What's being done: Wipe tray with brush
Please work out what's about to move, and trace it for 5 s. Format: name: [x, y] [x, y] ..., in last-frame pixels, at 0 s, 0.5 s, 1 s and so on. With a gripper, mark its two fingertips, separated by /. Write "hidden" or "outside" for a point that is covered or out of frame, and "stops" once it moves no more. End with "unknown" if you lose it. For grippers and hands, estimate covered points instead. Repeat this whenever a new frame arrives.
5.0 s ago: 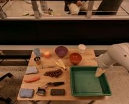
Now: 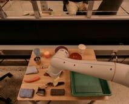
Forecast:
robot's right gripper: [55, 85]/[45, 72] [53, 85]/[43, 74] [53, 86]/[44, 75] [53, 87]/[44, 75] [53, 87]/[44, 76] [52, 88]/[43, 77] [53, 88]/[44, 77] [53, 88]/[44, 78] [52, 87]/[45, 79] [49, 83]/[48, 82] [47, 82]/[47, 81]

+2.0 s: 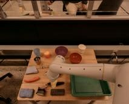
black-handled brush: [49, 87] [49, 87] [49, 87] [49, 87] [49, 87] [50, 85] [49, 85] [52, 81] [57, 78] [71, 76] [86, 74]
robot's right gripper: [53, 87]/[44, 76] [52, 88]/[43, 77] [53, 88]/[44, 77] [53, 88]/[44, 78] [52, 87]/[45, 79] [49, 83]/[48, 82] [47, 82]/[47, 81] [47, 79]/[46, 78] [55, 75]/[55, 74] [71, 71]/[71, 70] [87, 69]/[87, 68]

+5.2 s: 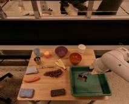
black-handled brush: [92, 73] [91, 74] [90, 76] [89, 80] [91, 83] [95, 83] [101, 82] [106, 83] [105, 82] [102, 76] [99, 72]
robot's right gripper: [92, 69]/[91, 68] [91, 72]/[91, 71] [89, 72]/[89, 71] [87, 77]/[87, 76] [89, 80]/[89, 79] [95, 80]/[95, 79] [100, 78]/[100, 77] [105, 79]/[104, 78] [104, 78]/[104, 77] [100, 71]/[99, 71] [98, 67]/[97, 66]

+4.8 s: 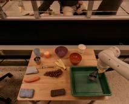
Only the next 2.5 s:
black-handled brush: [100, 73] [97, 72] [90, 72] [85, 73] [86, 78] [88, 83]
robot's right gripper: [98, 69]/[98, 68] [97, 67]/[96, 66] [89, 68]/[89, 67] [82, 69]/[82, 68] [85, 75]/[85, 74] [87, 80]/[87, 79]

